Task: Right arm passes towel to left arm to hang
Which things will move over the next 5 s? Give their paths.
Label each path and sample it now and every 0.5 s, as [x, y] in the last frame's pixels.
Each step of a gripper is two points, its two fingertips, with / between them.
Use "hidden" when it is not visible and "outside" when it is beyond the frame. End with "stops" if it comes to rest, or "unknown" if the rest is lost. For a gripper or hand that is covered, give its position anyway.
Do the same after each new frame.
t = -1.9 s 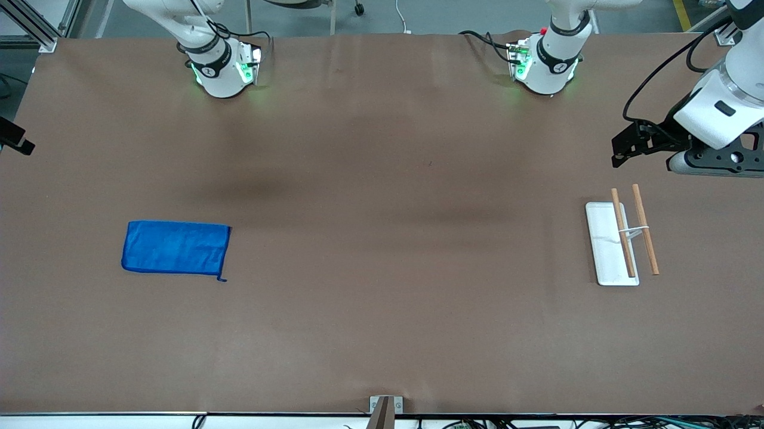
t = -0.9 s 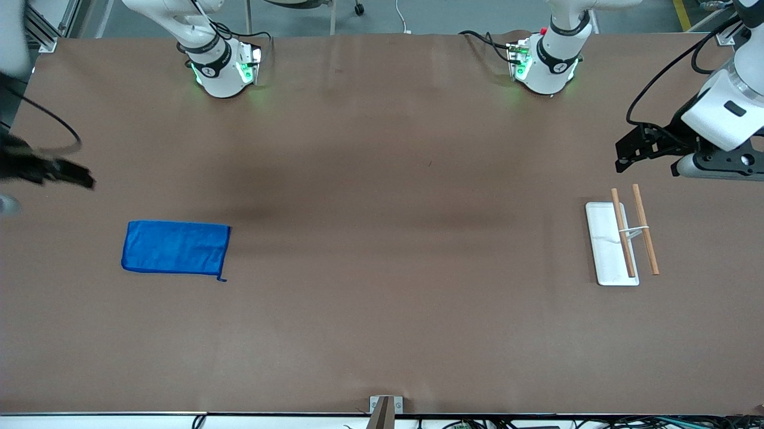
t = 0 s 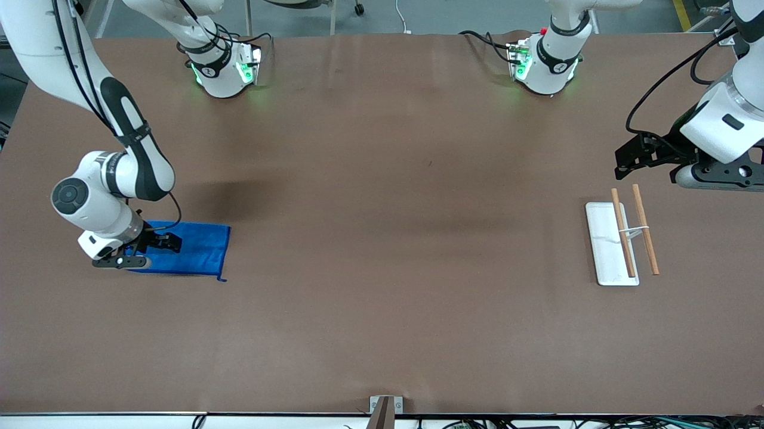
blue towel: [175, 248] [175, 248] [176, 249] [180, 246] [207, 241] [280, 228] [349, 201] [388, 170] [419, 146] [423, 147] [426, 149]
robot's left gripper: [619, 175]/[669, 178] [617, 169]/[667, 172] [616, 168]/[665, 171] [616, 168]/[665, 171] [604, 168]/[653, 172] [569, 163]/[611, 173] [504, 137]/[528, 152] [466, 140]/[477, 154] [454, 144]/[455, 157] [441, 137]/[437, 150] [439, 145]/[438, 149]
robot's right gripper: [144, 250]/[175, 250] [154, 249]/[181, 248] [165, 250]/[171, 250] [160, 244]/[162, 244] [191, 237]/[193, 237] [277, 228]/[279, 227] [355, 193]/[356, 192] [402, 150]/[403, 150] [418, 140]/[418, 139] stops

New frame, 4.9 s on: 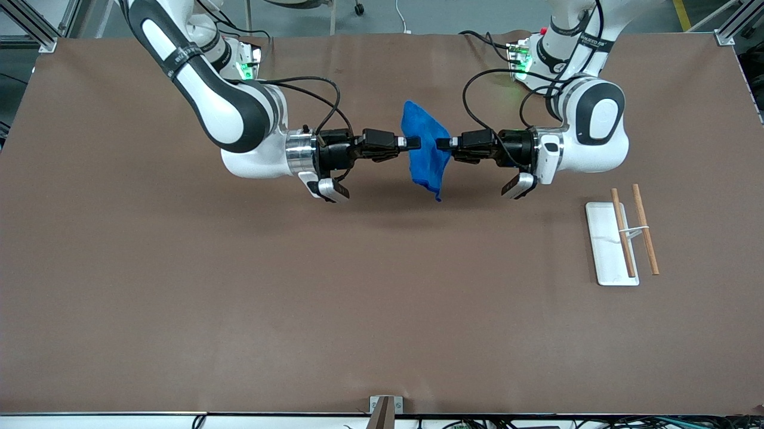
blue towel: [425, 148] [432, 154] [446, 173] [502, 202] [577, 221] [638, 229] [650, 231] [647, 235] [625, 237] stops
robot's left gripper: [439, 144]/[437, 150] [446, 152]/[446, 152] [465, 155]/[465, 156] [523, 179]/[524, 180] [597, 197]/[598, 197] [672, 205]/[673, 206] [690, 220]/[692, 221] [703, 228]/[706, 228] [711, 235]/[732, 237] [706, 224]/[748, 233] [666, 179]/[713, 186]
robot's right gripper: [422, 143]/[422, 142] [422, 147]/[422, 146] [417, 157]/[416, 154] [336, 209]/[343, 198] [236, 240]/[254, 231] [133, 234]/[166, 232] [33, 192]/[79, 193] outside/[43, 151] outside/[20, 153] stops

